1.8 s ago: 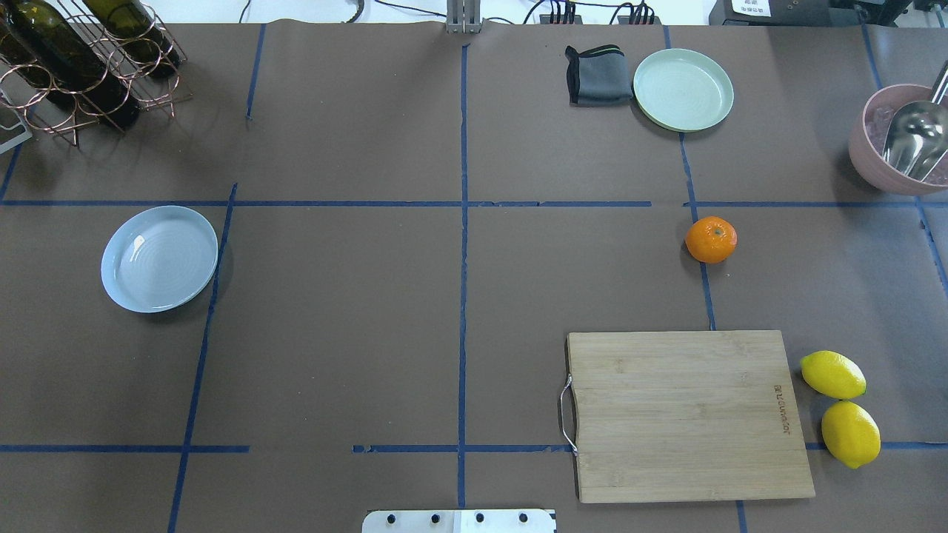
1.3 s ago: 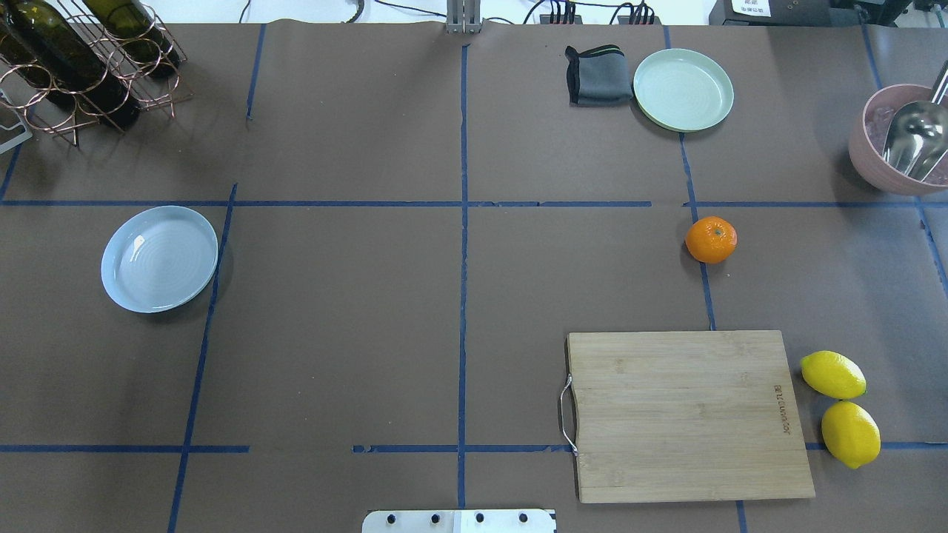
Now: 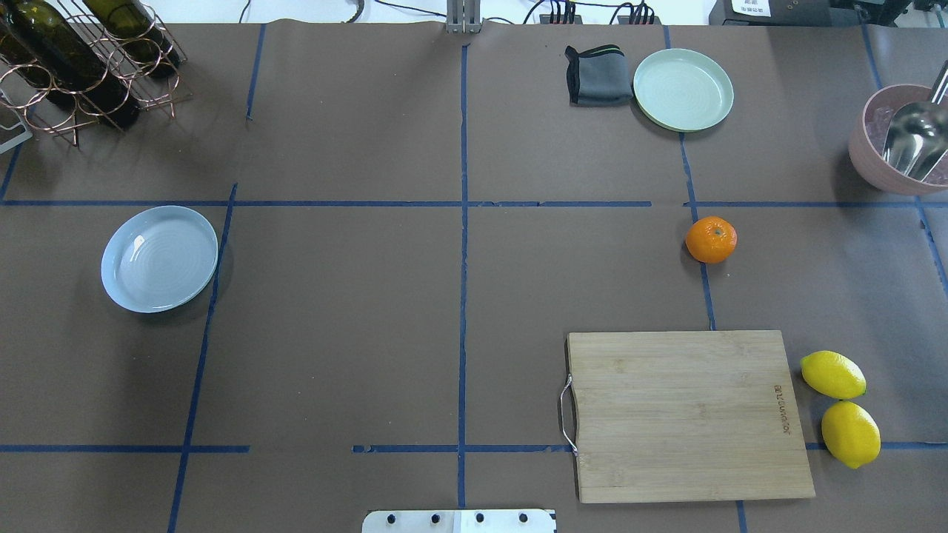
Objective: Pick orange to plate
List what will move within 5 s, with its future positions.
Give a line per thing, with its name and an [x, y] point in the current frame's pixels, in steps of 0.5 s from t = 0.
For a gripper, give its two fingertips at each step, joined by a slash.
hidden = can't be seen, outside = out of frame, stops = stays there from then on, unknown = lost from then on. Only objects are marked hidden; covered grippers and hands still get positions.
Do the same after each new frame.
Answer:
light blue plate: [160, 259] [160, 259] [160, 259] [160, 259] [160, 259] [162, 261] [163, 268] [182, 268] [270, 224] [392, 229] [449, 243]
robot's left gripper: outside outside/[34, 212] [40, 233]/[86, 233] [76, 256]/[117, 255] [96, 267]/[126, 267] [100, 271]/[123, 271] [113, 271]/[114, 271] [126, 275]/[127, 275] [205, 226]/[207, 225] [352, 244]/[353, 244] [399, 264]/[400, 263]

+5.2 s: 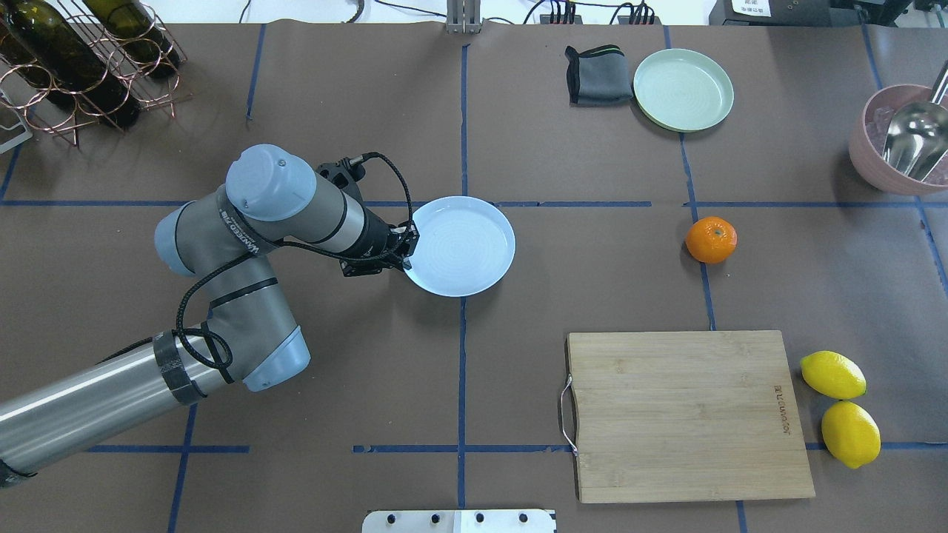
orange: [711, 240] [711, 240] [711, 240] [711, 240] [711, 240] [711, 240] [711, 240] [711, 240] [711, 240] [685, 227] [652, 210]
robot's left gripper: [404, 265]/[407, 264] [390, 272]/[421, 257] [370, 256]/[417, 232] [333, 220]/[385, 198] [307, 200]/[361, 177] [302, 197]/[356, 174] [301, 197]/[355, 174] [300, 196]/[354, 172] [299, 194]/[353, 170] [298, 193]/[352, 169] [278, 176]/[333, 154]
robot's right gripper: outside [897, 176]/outside [792, 192]/[856, 194] [728, 236]/[787, 234] [704, 254]/[759, 250] [687, 250]/[740, 245] [682, 245]/[735, 240] [690, 239]/[743, 233] [687, 237]/[740, 231] [687, 233]/[729, 228] [684, 193]/[727, 191]

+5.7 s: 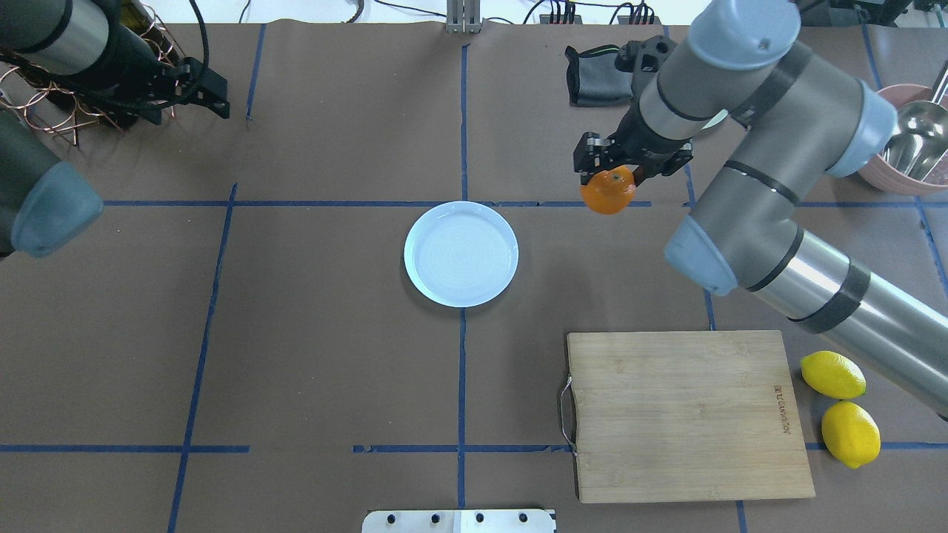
orange: [607, 188] [531, 216] [472, 237] [459, 239] stops
robot's left gripper: [159, 115]/[222, 111] [85, 94]/[151, 101] [16, 73]/[84, 89] outside/[60, 93] outside/[33, 109] outside outside outside outside outside outside
robot's right gripper: [578, 183]/[623, 185] [486, 213]/[531, 215] [454, 231]/[496, 233] [435, 231]/[488, 235] [443, 219]/[498, 221] [547, 191]/[608, 178] [719, 156]/[783, 137] [906, 155]/outside outside outside outside

